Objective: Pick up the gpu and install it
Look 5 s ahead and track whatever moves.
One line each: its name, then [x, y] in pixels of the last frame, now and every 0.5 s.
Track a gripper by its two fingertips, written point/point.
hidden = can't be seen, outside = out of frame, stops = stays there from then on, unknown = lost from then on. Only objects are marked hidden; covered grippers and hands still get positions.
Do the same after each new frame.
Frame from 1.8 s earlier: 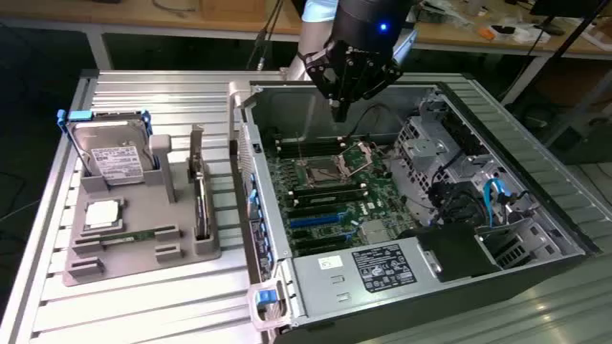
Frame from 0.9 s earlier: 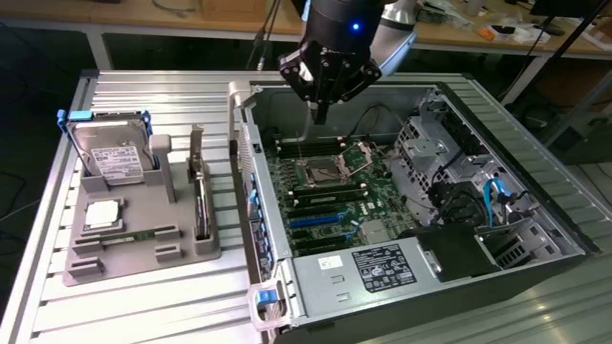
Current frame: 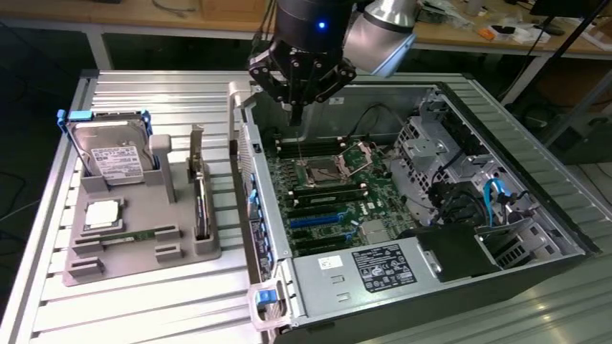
gripper: [295, 120]/[295, 120] [280, 121]/[279, 121] [268, 122]/[268, 122] [255, 123]/[254, 123] [243, 124]/[242, 124] [230, 125]/[230, 125] [214, 126]/[213, 126] [202, 127]/[201, 127] [189, 128]/[189, 128] [187, 128]/[187, 128] [197, 128]/[177, 128]

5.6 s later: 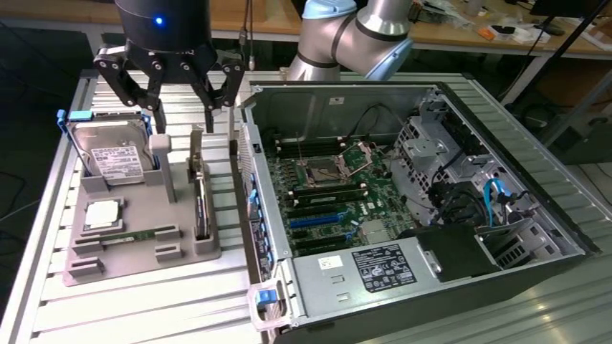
gripper: [208, 126]/[165, 127] [208, 126]/[165, 128] [208, 124]/[165, 128] [208, 125]/[165, 130] [209, 130]/[166, 135] [209, 136]/[167, 140] [209, 141]/[169, 146] [210, 146]/[170, 151] [210, 151]/[171, 156] [210, 156]/[172, 161] [211, 160]/[173, 166]

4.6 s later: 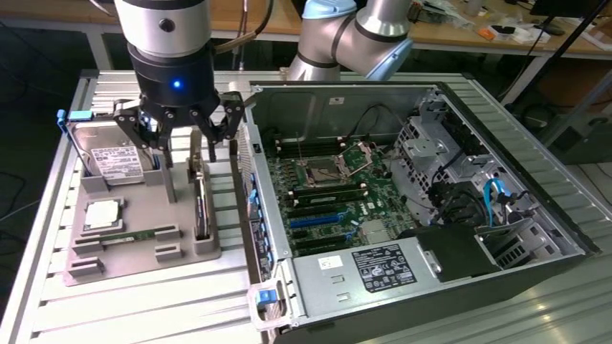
gripper: [210, 157]/[172, 162] [211, 161]/[173, 166] [211, 166]/[174, 171] [211, 170]/[175, 175] [211, 175]/[175, 180] [212, 180]/[177, 186] [213, 186]/[178, 191] [215, 190]/[181, 196] [217, 193]/[183, 199] stops

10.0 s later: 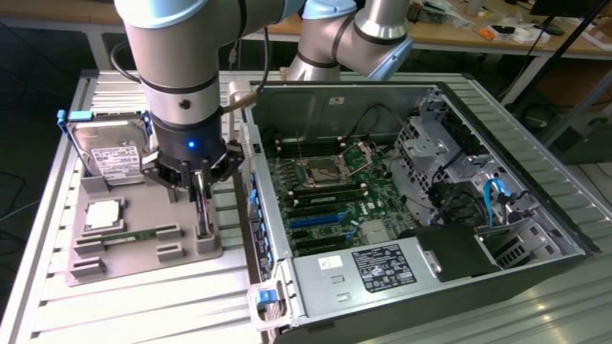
graphics card: [202, 198] [201, 196] [200, 192] [200, 188] [199, 185] [199, 181] [199, 177] [198, 172] [197, 167] [197, 162] [196, 158]
gripper: [206, 194]/[194, 196] [206, 191]/[194, 193] [206, 188]/[194, 190] [205, 184]/[193, 186] [205, 181]/[193, 183] [205, 177]/[192, 179] [204, 173]/[192, 175] [204, 169]/[191, 171] [204, 165]/[191, 167] [203, 161]/[190, 162] [203, 156]/[189, 158]

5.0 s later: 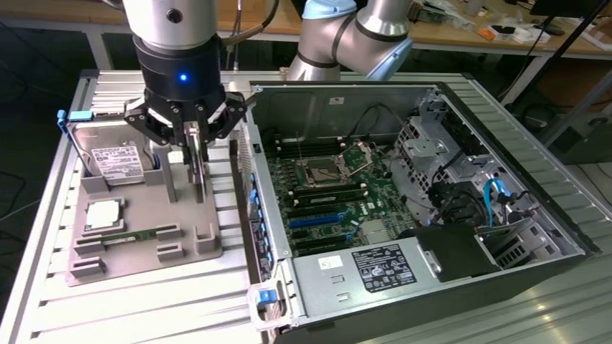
graphics card: [196, 158] [196, 153] [196, 148] [195, 142] [195, 137] [194, 131] [194, 126] [193, 121] [193, 117] [192, 112] [192, 107]
gripper: [203, 156]/[189, 158] [202, 151]/[189, 153] [202, 147]/[188, 148] [202, 142]/[187, 144] [201, 137]/[187, 139] [201, 132]/[186, 134] [200, 127]/[186, 128] [200, 122]/[185, 123] [200, 116]/[185, 118] [200, 111]/[184, 113] [200, 107]/[184, 108]

